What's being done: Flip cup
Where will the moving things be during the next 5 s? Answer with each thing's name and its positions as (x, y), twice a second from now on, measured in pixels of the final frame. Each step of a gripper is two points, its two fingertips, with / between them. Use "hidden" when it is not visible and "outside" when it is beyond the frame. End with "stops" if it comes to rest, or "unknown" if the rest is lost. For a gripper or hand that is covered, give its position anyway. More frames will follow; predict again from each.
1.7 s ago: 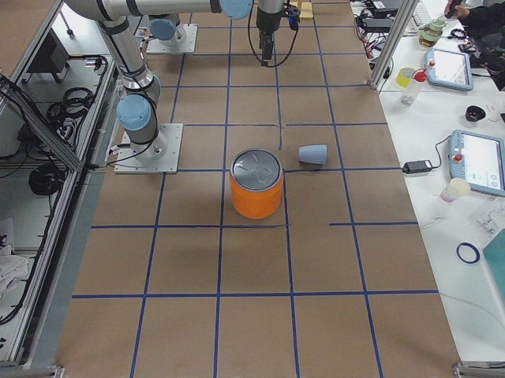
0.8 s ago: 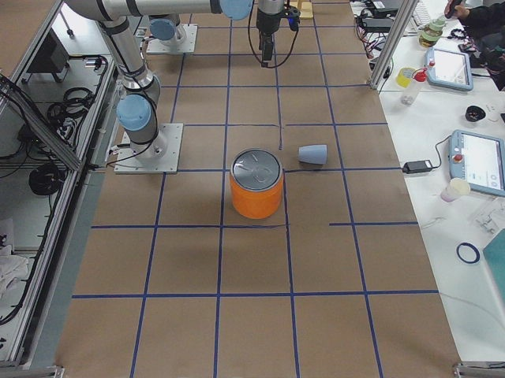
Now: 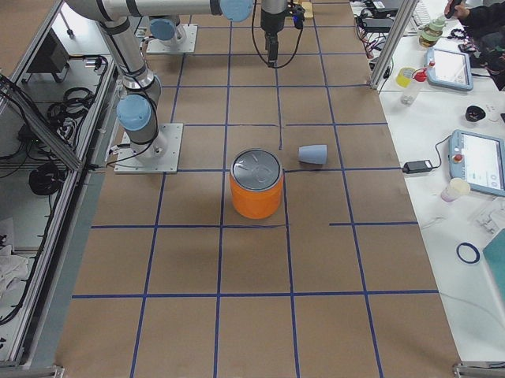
light blue cup: (312, 154) (312, 154) (312, 154) (312, 154) (312, 154) (312, 154) (312, 154) (314, 138) (316, 112) (313, 90) (300, 76)
robot's right gripper: (268, 51)/(271, 67) (274, 58)/(275, 74) (292, 85)/(291, 102) (303, 112)/(302, 128) (308, 132)/(306, 148) (309, 143)/(308, 159) (311, 148)/(310, 163) (313, 149)/(312, 162) (317, 126)/(321, 139) (308, 87)/(316, 97) (293, 75)/(306, 79)

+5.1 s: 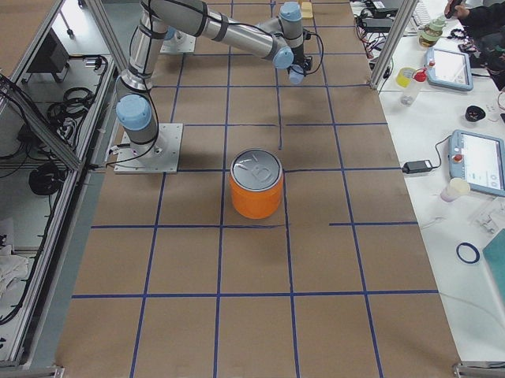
light blue cup: (297, 72) (291, 69) (286, 65) stops
robot's left gripper: outside outside outside outside outside outside outside (276, 10)/(279, 12) (282, 35)/(285, 34) (285, 49)/(288, 45) (285, 56)/(289, 51)
robot's right gripper: (290, 74)/(305, 75) (284, 67)/(298, 65) (280, 69)/(294, 66) (278, 69)/(292, 67) (277, 63)/(294, 62) (279, 47)/(296, 52) (284, 62)/(294, 76) (276, 65)/(276, 81) (265, 50)/(264, 67) (264, 50)/(263, 66) (268, 54)/(267, 70)

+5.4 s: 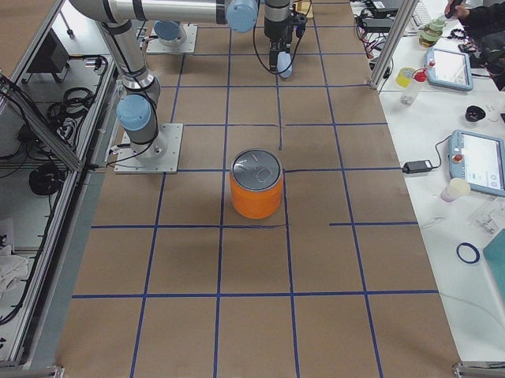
light blue cup: (284, 65) (286, 65) (288, 62) (291, 51) (294, 37) (294, 30) hidden hidden hidden hidden hidden
robot's left gripper: (284, 59)/(288, 53) (287, 59)/(289, 55) (290, 53)/(290, 53) (292, 44)/(293, 44) (296, 29)/(296, 29) (299, 23)/(299, 23) (302, 23)/(302, 24) (302, 26)/(302, 27) (301, 18)/(301, 24) outside/(289, 11) outside

